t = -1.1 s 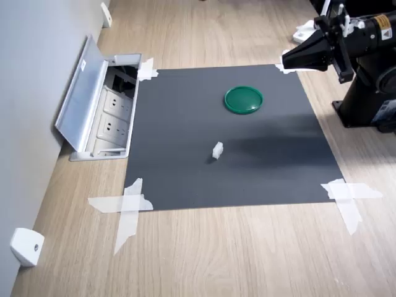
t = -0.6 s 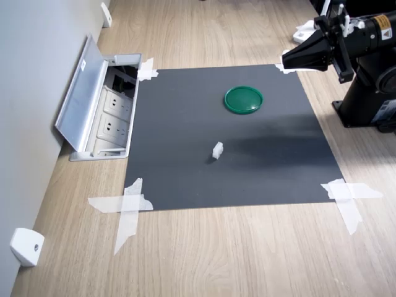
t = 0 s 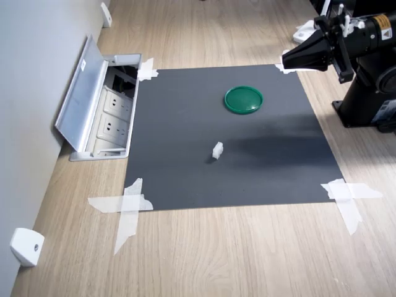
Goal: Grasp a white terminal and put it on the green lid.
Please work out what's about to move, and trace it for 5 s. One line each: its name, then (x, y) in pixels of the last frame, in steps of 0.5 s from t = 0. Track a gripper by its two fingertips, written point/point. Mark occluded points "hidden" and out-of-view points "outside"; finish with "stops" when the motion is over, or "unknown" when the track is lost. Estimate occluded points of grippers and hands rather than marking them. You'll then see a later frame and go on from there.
black robot gripper: (283, 59)/(284, 65) (283, 57)/(285, 64) (271, 62)/(274, 68) (251, 70)/(255, 76) (230, 79)/(236, 85) (228, 96)/(241, 114) (223, 119)/(239, 141) (214, 133)/(229, 155) (213, 139)/(229, 162) (212, 144)/(225, 163) (219, 142)/(224, 150)

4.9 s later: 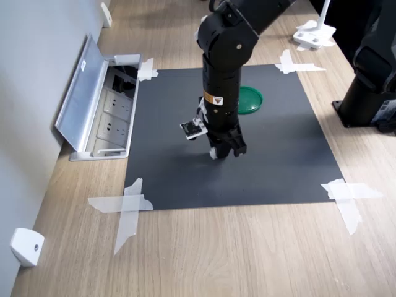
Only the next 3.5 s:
white terminal: (216, 151) (230, 111) (249, 92) (244, 91) (244, 95) stops
black robot gripper: (216, 150)/(222, 158) (230, 110)/(236, 117) (250, 92)/(255, 98) (244, 89)/(249, 96) (241, 82)/(249, 92) (242, 55)/(247, 62) (257, 37)/(260, 44) (272, 25)/(273, 32)

